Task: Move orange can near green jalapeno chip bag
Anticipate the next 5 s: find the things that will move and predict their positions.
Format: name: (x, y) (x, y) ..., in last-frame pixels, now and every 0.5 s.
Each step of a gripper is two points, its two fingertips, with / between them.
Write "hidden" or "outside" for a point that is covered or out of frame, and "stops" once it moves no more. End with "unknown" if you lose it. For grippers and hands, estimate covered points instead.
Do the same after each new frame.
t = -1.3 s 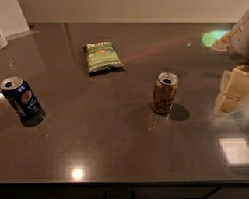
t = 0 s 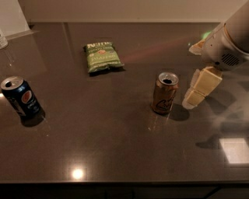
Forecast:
orange LaCroix can: (165, 93) (165, 93) (165, 93) (163, 93) (161, 92) (153, 80) (144, 68) (136, 59) (135, 58) stops
robot gripper: (187, 107)/(190, 51) (175, 110)/(179, 56) (168, 112)/(173, 60) (163, 103)/(167, 66) (157, 94)/(160, 72) (147, 81)/(151, 62) (138, 68)/(142, 52) (130, 58)/(134, 45) (128, 56)/(133, 44) (128, 57)/(133, 44) (126, 58)/(132, 45)

